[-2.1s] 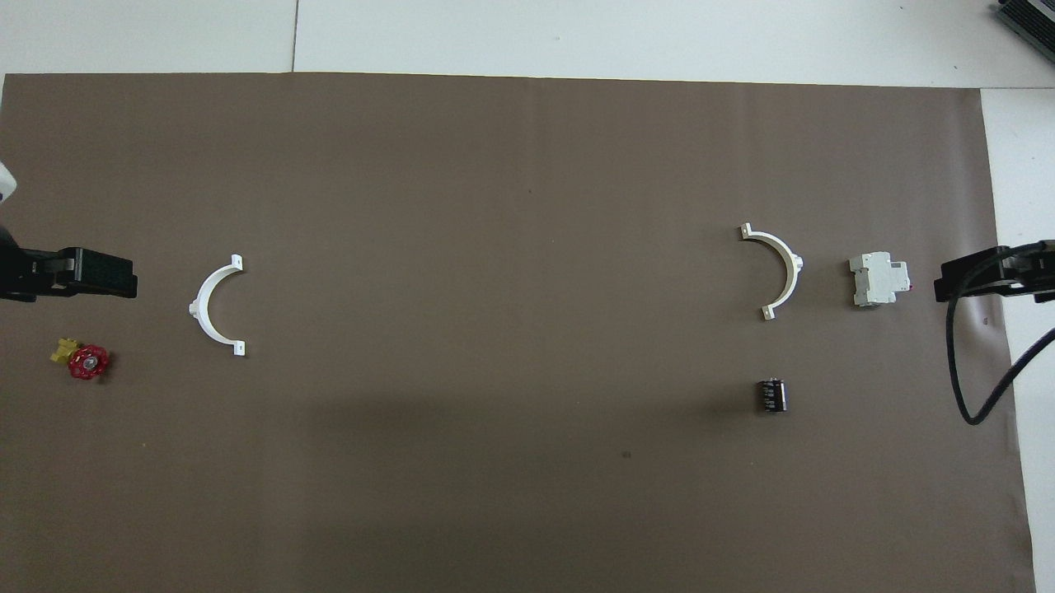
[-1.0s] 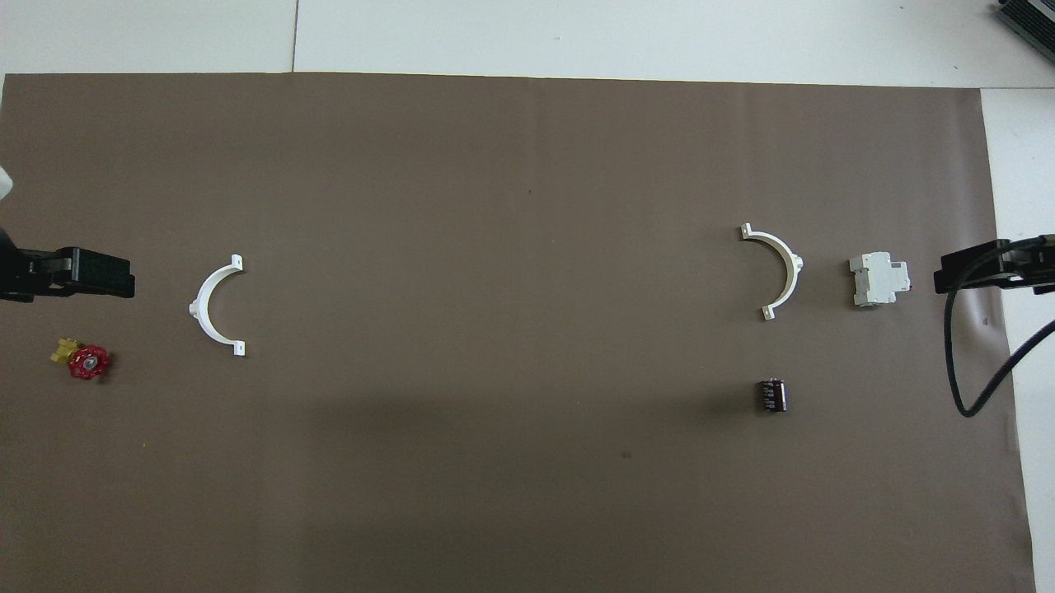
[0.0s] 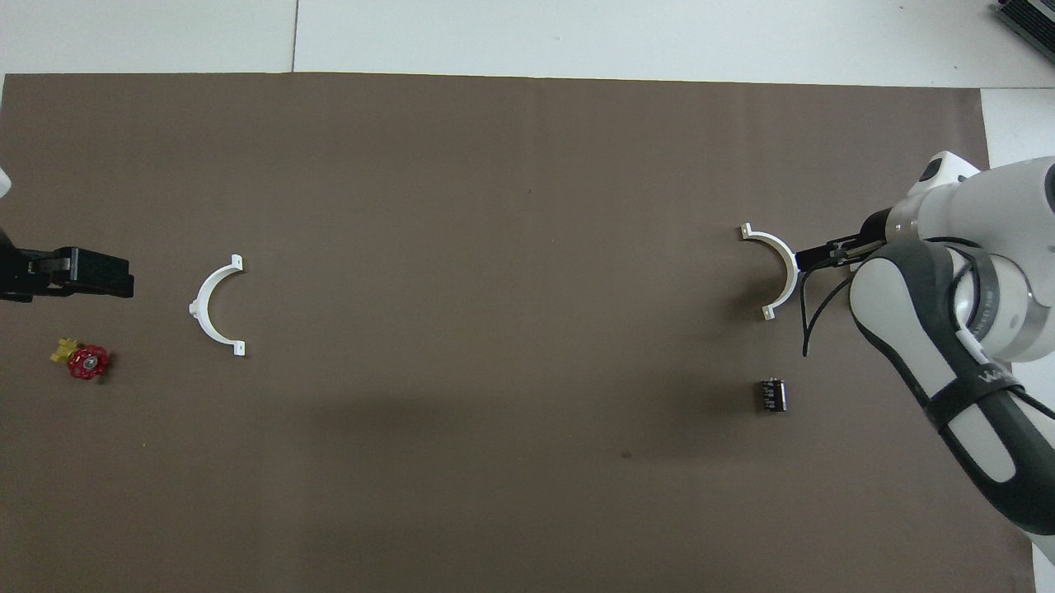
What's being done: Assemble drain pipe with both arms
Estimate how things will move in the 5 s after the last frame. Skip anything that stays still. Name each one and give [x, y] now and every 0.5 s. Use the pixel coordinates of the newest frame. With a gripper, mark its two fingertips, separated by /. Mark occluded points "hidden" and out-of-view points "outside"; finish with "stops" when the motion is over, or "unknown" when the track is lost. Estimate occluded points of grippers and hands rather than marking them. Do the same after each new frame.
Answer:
white half-ring pipe clamp: [773, 270] [773, 270] [773, 270] [747, 252] [655, 269] [550, 296] [525, 307] stops
robot's left gripper: [119, 283]/[22, 288] [119, 283]/[22, 288] [119, 283]/[22, 288] [119, 283]/[22, 288] [119, 283]/[22, 288] [124, 284]/[27, 288] [123, 285]/[27, 290] [119, 286]/[24, 292] [128, 292]/[40, 301] [196, 286]/[126, 299] [216, 292]/[154, 305]
robot's right gripper: [847, 249]/[793, 263] [821, 259]/[774, 271] [795, 257]/[783, 260] [779, 240]/[768, 242] [660, 268]/[648, 268] [563, 298]/[550, 298] [547, 308]/[535, 308] [549, 308]/[534, 308] [587, 295]/[526, 293] [767, 262]/[694, 256] [957, 267]/[878, 264]

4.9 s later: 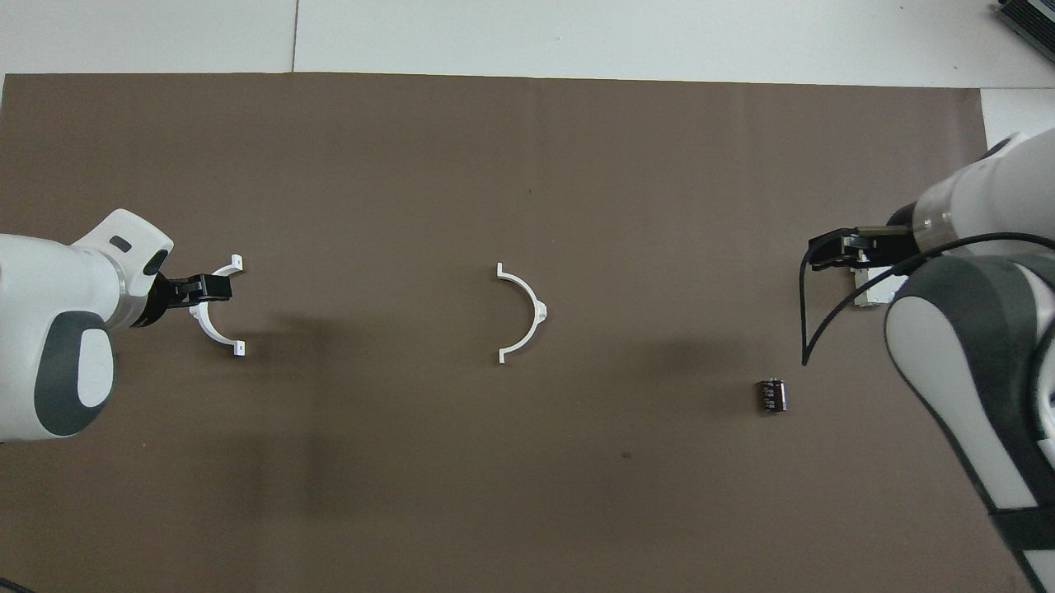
white half-ring pipe clamp: [218, 305] [218, 305] [218, 305] [224, 301] [281, 291] [389, 287] [473, 320] [479, 318] [449, 303] [464, 311] [467, 310]
robot's left gripper: [218, 288]/[154, 301] [224, 299]/[165, 313] [227, 300]/[169, 314] [213, 305]/[193, 310] [258, 281]/[246, 285] [372, 289]/[360, 294] [464, 329]/[452, 334] [459, 320]/[448, 324] [434, 308]/[422, 312] [454, 313]/[442, 316] [457, 311]/[444, 313]
robot's right gripper: [903, 264]/[827, 260] outside/[963, 268] [1040, 276]/[948, 273] [1028, 277]/[936, 275] stops

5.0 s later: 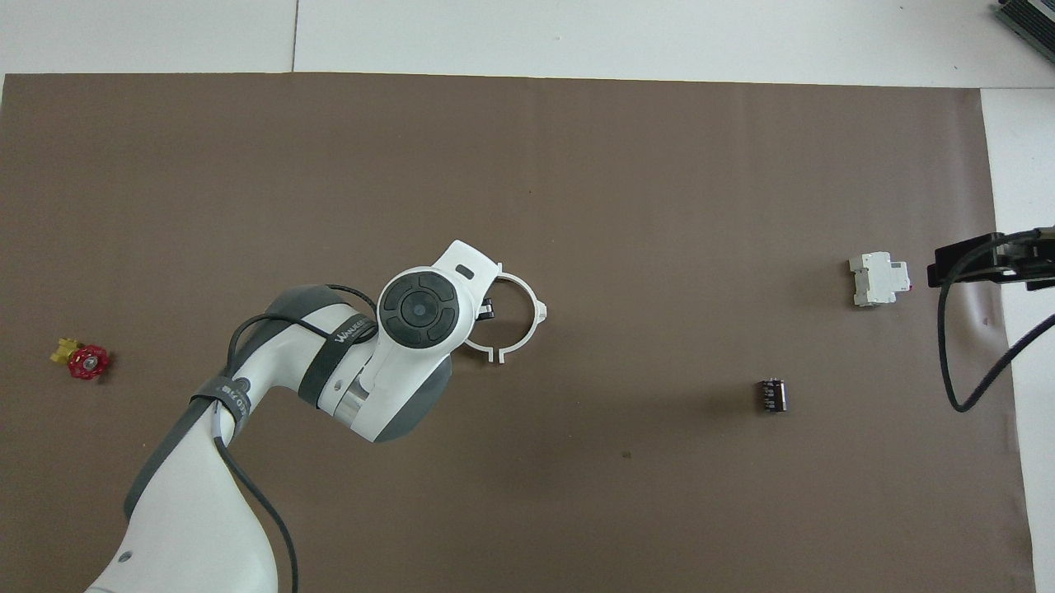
robot's left gripper: [457, 311]/[444, 313] [458, 311]/[446, 314] [458, 314]/[446, 317] [460, 313]/[447, 316] [462, 312]/[449, 315] [462, 312]/[449, 315] [462, 312]/[449, 315] [467, 311]/[448, 314] [486, 307]/[430, 318] [482, 310]/[427, 320] [456, 294]/[393, 311]

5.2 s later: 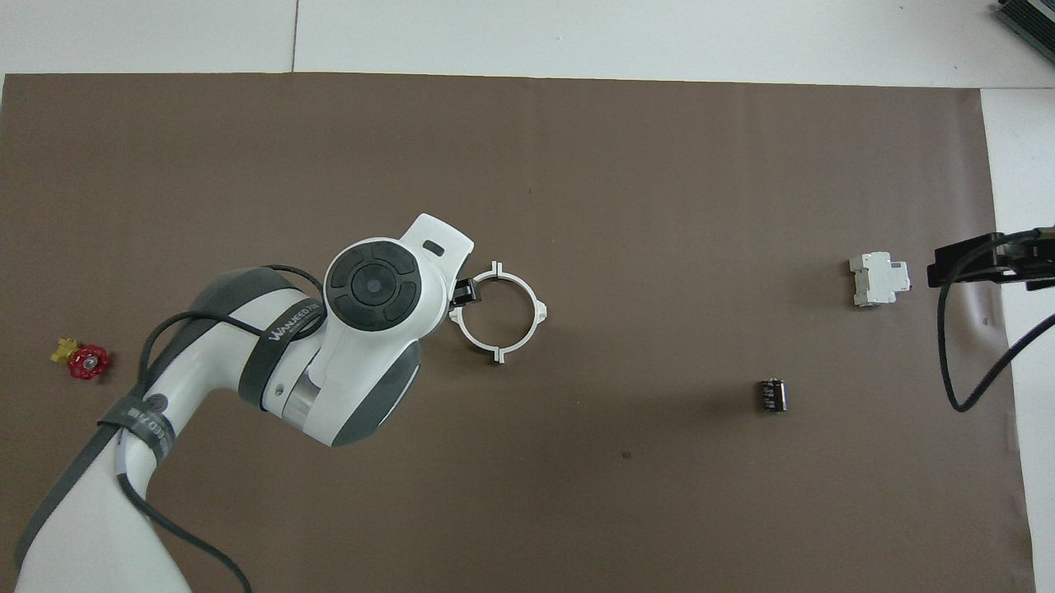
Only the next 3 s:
robot's left gripper: [422, 292]/[357, 313] [252, 275]/[178, 293] [132, 310]/[50, 323] [128, 318]/[45, 329] [120, 333]/[31, 342] [121, 313]/[29, 319] [122, 307]/[28, 313]

